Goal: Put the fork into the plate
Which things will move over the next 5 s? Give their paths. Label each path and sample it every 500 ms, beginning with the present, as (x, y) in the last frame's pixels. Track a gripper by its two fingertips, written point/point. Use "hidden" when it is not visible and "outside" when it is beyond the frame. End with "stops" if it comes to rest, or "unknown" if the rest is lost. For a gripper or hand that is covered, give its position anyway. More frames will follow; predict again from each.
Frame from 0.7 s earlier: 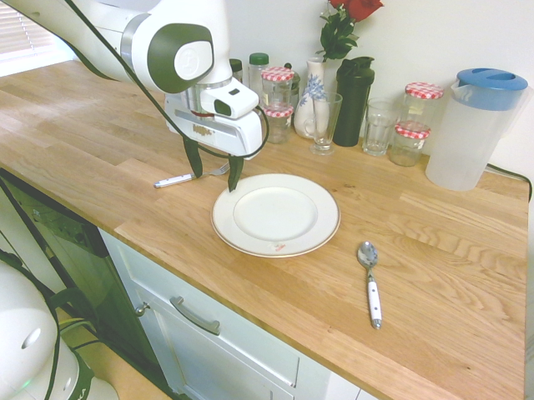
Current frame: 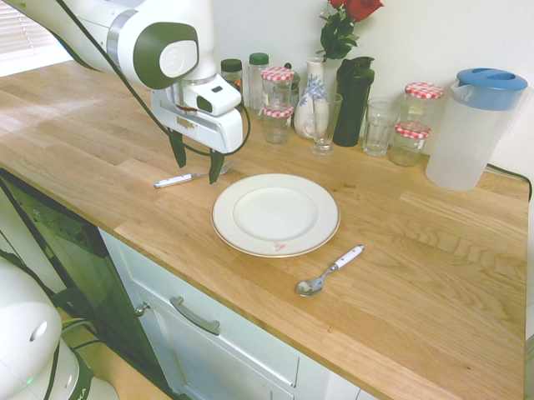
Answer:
white-handled fork: (194, 175) (194, 175) (194, 175) (194, 175) (194, 175) (193, 173) (191, 170) (194, 166) (208, 165) (231, 177) (257, 201)
gripper: (216, 181)/(187, 167) (185, 165)/(163, 148) (178, 173)/(161, 158) (177, 179)/(161, 163) (179, 181)/(165, 166) (176, 180)/(169, 173) (174, 177)/(173, 176) (174, 175)/(174, 175) (183, 170)/(183, 170) (218, 183)/(218, 182) (234, 213)/(234, 212)

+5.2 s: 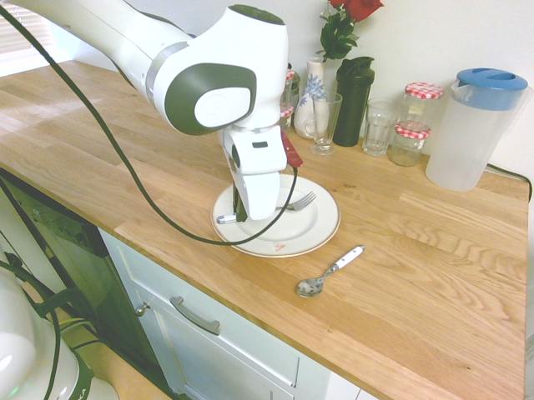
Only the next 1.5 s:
white-handled fork: (268, 210) (272, 216) (275, 219) (276, 218)

